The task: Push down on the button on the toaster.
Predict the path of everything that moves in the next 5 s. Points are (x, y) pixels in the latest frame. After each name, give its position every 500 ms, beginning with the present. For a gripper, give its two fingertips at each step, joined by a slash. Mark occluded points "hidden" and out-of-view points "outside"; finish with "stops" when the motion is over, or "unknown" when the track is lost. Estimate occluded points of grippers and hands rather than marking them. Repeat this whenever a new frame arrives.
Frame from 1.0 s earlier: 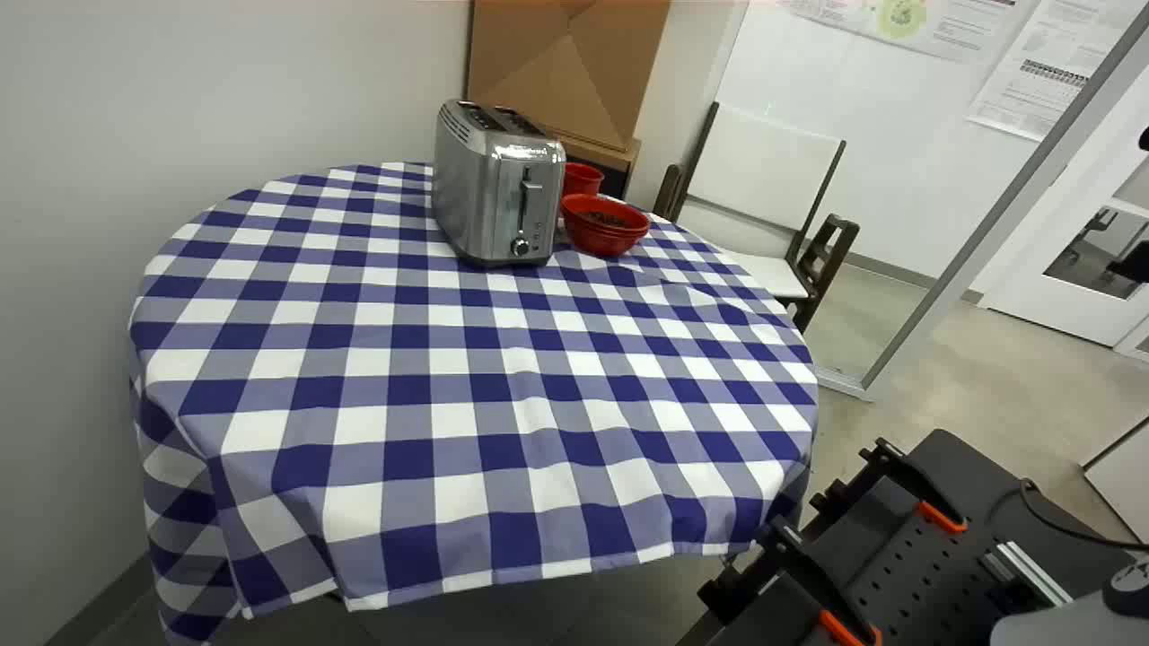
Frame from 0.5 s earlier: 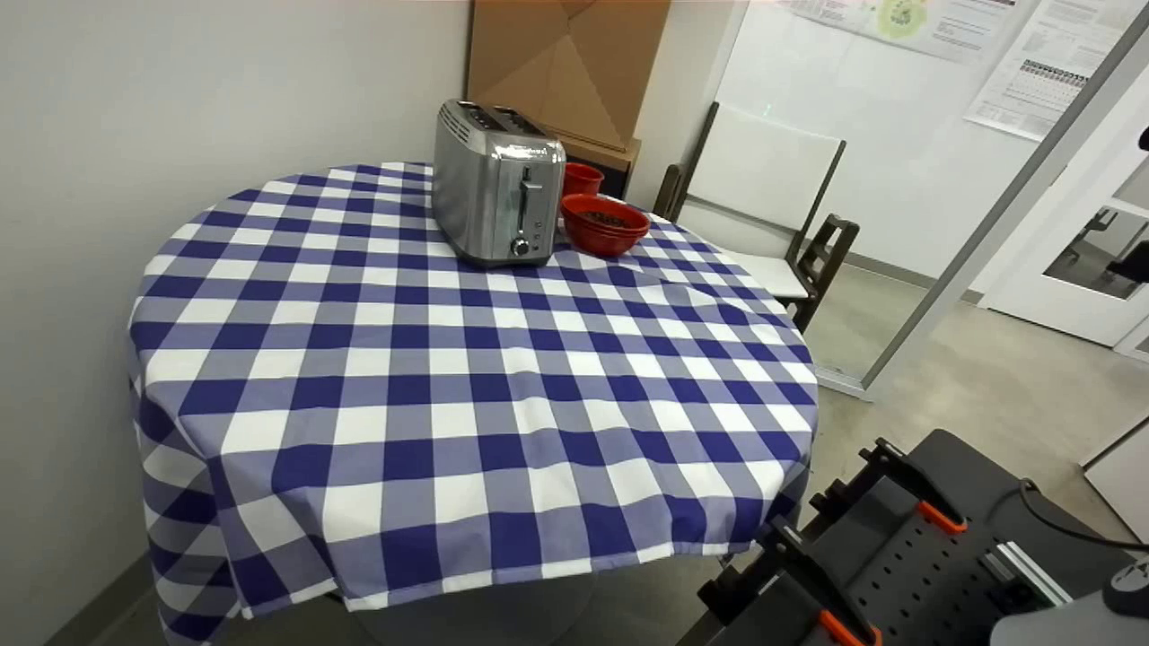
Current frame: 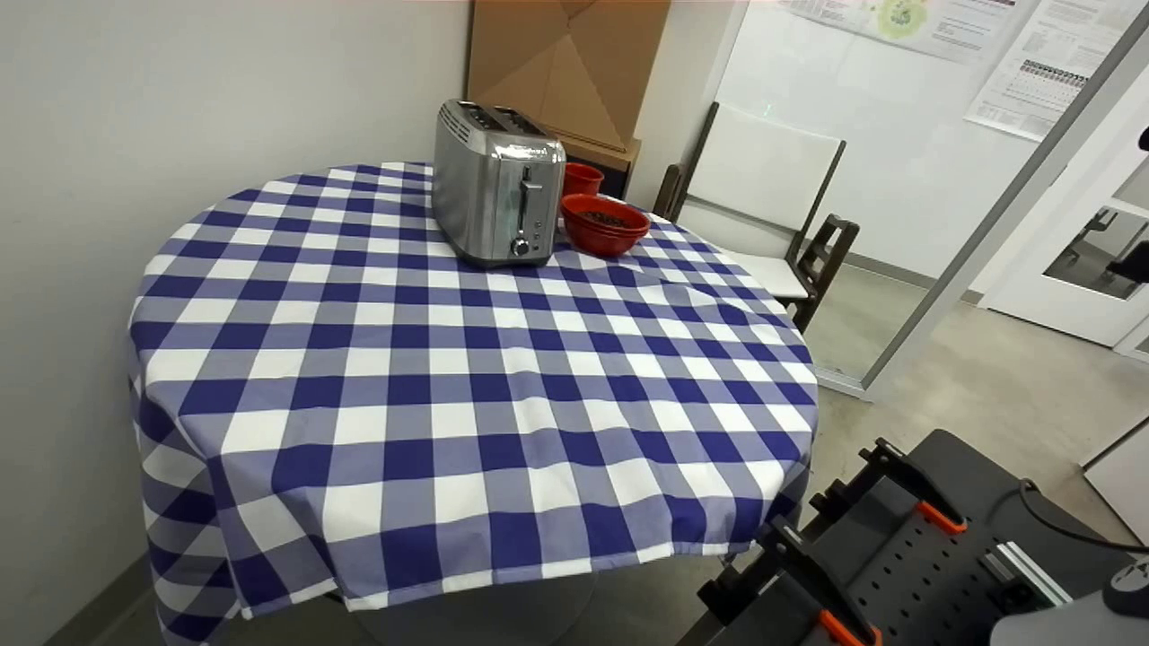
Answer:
toaster lever: (531, 185) (531, 185) (531, 185) (531, 185) (531, 185) (529, 184) (528, 183) (528, 183) (526, 189) (520, 209) (519, 222)
gripper: outside outside (628, 50)/(557, 41) (560, 94)/(532, 91) (513, 138)/(512, 138) (506, 153)/(505, 153) (508, 178)/(507, 178) (524, 184)/(523, 184) (529, 181)/(528, 181) (511, 205)/(511, 205) (508, 221)/(507, 221)

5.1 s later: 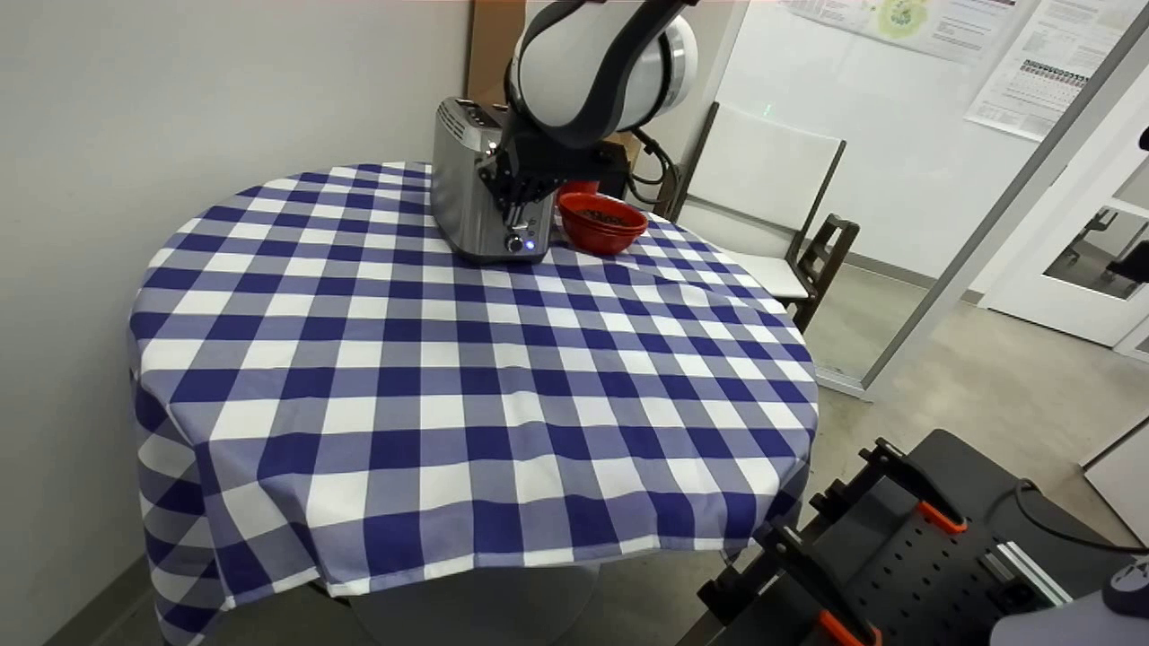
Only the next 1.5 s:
gripper: (508, 221)/(507, 221) (504, 233)/(483, 229) (546, 215)/(478, 192) (692, 161)/(622, 158)

